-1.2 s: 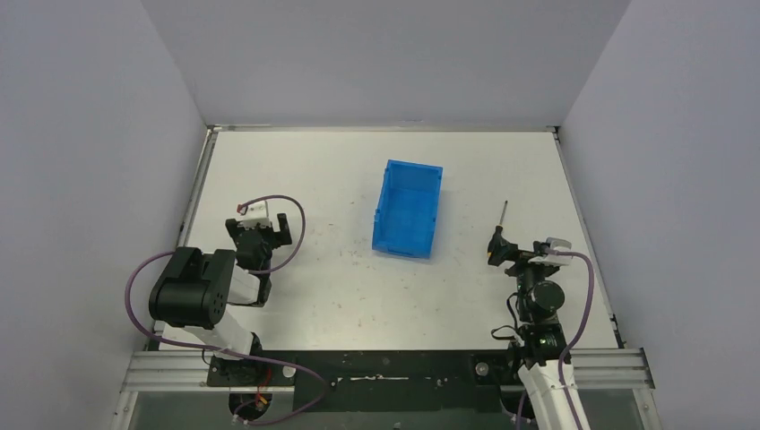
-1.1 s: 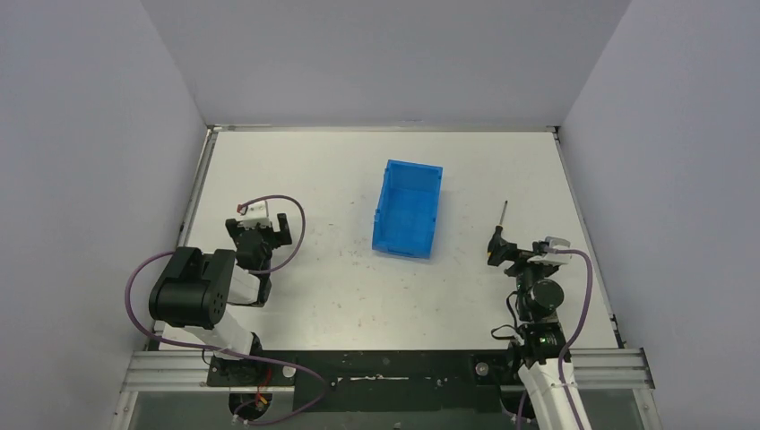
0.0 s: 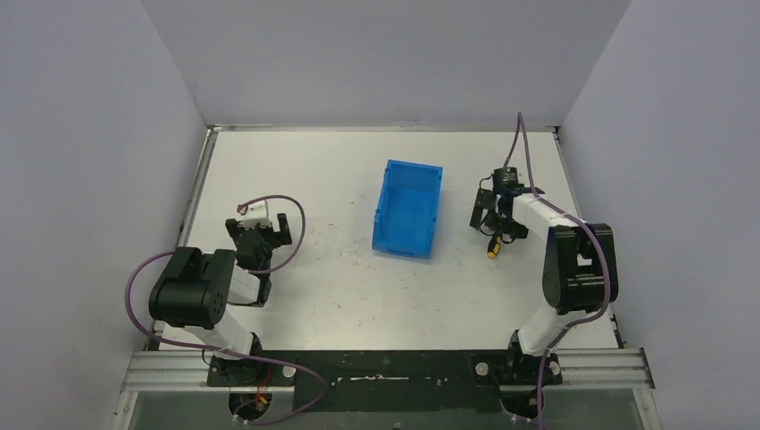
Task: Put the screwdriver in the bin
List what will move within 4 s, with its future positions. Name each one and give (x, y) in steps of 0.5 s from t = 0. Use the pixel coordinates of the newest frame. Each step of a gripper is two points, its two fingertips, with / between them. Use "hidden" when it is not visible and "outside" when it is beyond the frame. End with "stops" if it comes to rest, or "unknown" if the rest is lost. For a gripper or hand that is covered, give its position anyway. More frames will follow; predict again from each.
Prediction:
black and yellow screwdriver: (499, 229) (499, 211) (486, 192) (423, 189) (406, 206) (402, 210) (398, 214) stops
right gripper: (474, 225)/(521, 235) (483, 215)/(511, 221) (479, 199)/(490, 201) (417, 196)/(429, 196) (403, 211)/(416, 209) (418, 201)/(448, 201) (433, 191)/(480, 193) (450, 199)/(506, 202) (471, 236)/(522, 241)

